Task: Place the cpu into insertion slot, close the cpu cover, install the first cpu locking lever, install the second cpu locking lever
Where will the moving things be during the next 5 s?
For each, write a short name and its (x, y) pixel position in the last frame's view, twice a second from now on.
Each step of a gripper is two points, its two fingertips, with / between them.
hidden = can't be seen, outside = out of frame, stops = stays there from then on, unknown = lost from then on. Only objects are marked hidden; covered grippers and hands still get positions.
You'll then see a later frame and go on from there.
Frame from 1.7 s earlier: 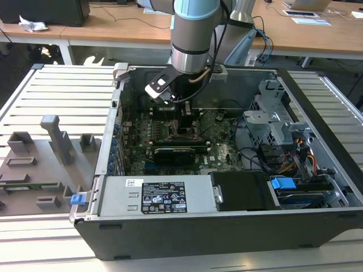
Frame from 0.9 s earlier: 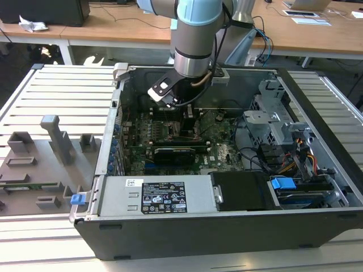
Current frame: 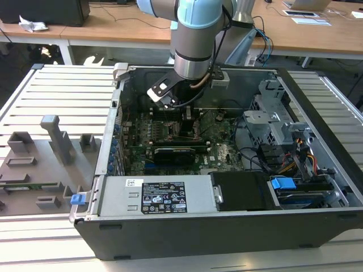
gripper: (183, 136)/(182, 125) (183, 136)/(181, 125) (183, 136)/(182, 125) (183, 137)/(182, 125) (183, 137)/(182, 126) (183, 137)/(182, 124) (183, 133)/(182, 122) (181, 129)/(181, 127) (178, 129)/(178, 129) (182, 130)/(182, 130) (185, 126)/(185, 126)

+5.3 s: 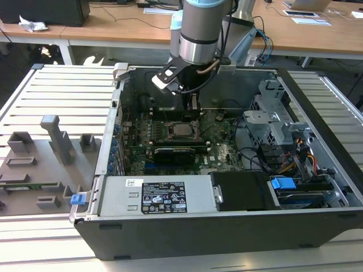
gripper: (186, 122)/(186, 122) (186, 118)/(186, 118) (187, 112)/(187, 112) (188, 108)/(188, 108) (188, 105)/(188, 105) (188, 105)/(188, 105) (188, 105)/(188, 105) (196, 105)/(196, 105) (208, 105)/(207, 105) (213, 105)/(213, 105) (214, 106)/(213, 106)

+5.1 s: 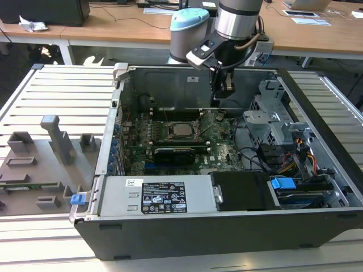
gripper: (213, 106)/(213, 106) (213, 108)/(213, 108) (213, 109)/(213, 109) (213, 110)/(213, 110) (213, 111)/(213, 111) (213, 113)/(213, 113) (218, 113)/(218, 113) (217, 117)/(217, 117) (216, 117)/(216, 117) (213, 117)/(213, 117) (211, 117)/(211, 117)

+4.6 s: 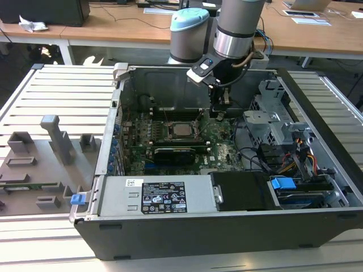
metal CPU cover frame: (201, 122) (200, 122) (199, 122) (198, 121) (197, 121) (196, 121) (195, 121) (194, 121) (187, 126) (183, 129) (183, 129)
gripper: (212, 117)/(212, 117) (211, 117)/(211, 117) (209, 117)/(209, 117) (208, 117)/(208, 117) (206, 117)/(206, 117) (205, 117)/(205, 117) (204, 117)/(204, 117) (202, 117)/(202, 117) (201, 117)/(201, 117) (200, 117)/(200, 117) (197, 117)/(197, 117)

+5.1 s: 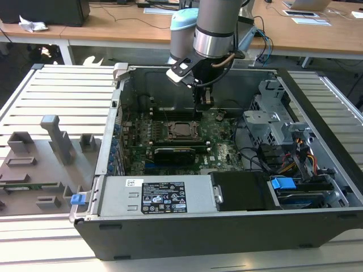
gripper: (197, 117)/(197, 117) (194, 117)/(194, 117) (190, 117)/(190, 117) (188, 119)/(188, 118) (188, 121)/(188, 120) (187, 123)/(187, 123) (186, 124)/(186, 124) (183, 125)/(183, 125) stops

